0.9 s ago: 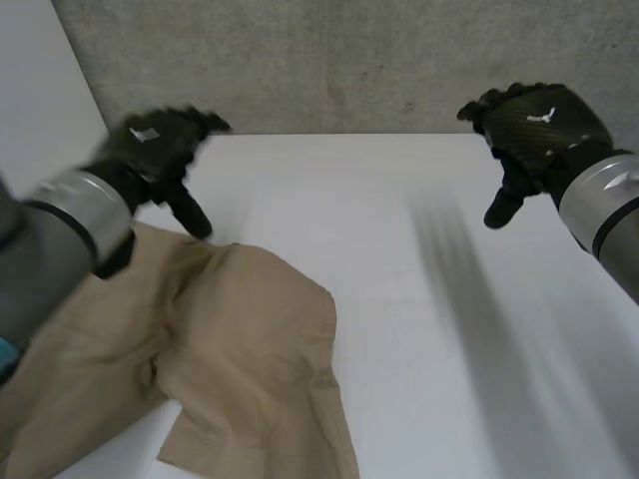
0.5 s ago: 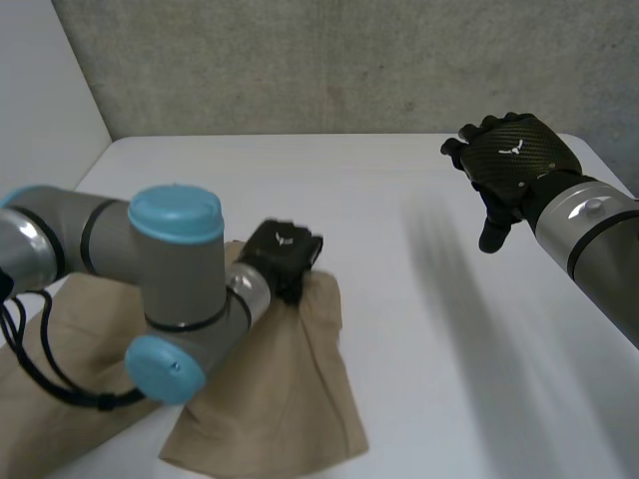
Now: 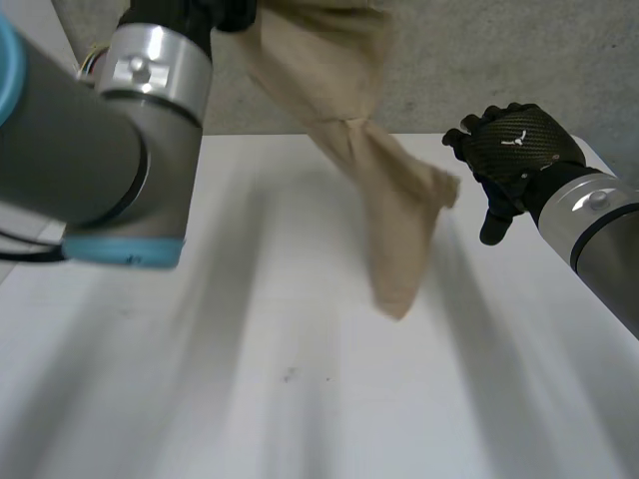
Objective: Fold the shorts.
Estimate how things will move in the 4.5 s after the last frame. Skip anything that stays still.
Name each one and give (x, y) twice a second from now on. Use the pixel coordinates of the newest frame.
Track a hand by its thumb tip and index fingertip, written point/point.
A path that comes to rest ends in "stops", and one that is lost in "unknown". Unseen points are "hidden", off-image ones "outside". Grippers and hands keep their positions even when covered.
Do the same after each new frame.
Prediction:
tan shorts: (358, 131) (345, 243) (333, 333) (325, 337) (316, 340) (310, 342) (306, 341) (284, 320) (256, 295) (240, 279)
left robot hand: (226, 25)/(249, 17) (228, 171)/(256, 107) (227, 295)/(257, 191) (212, 331)/(237, 255) (196, 367)/(216, 318) (179, 404)/(204, 356) (160, 442)/(206, 354) (230, 415)/(282, 326) (322, 371)/(376, 293) (376, 345)/(432, 272)
right robot hand: (488, 239)/(445, 141) (481, 285)/(432, 190) (471, 324)/(416, 233) (447, 340)/(390, 250) (423, 356)/(364, 267) (415, 360)/(356, 272) (428, 348)/(375, 258) (457, 320)/(414, 229) (491, 288)/(458, 195) (511, 268)/(484, 175)

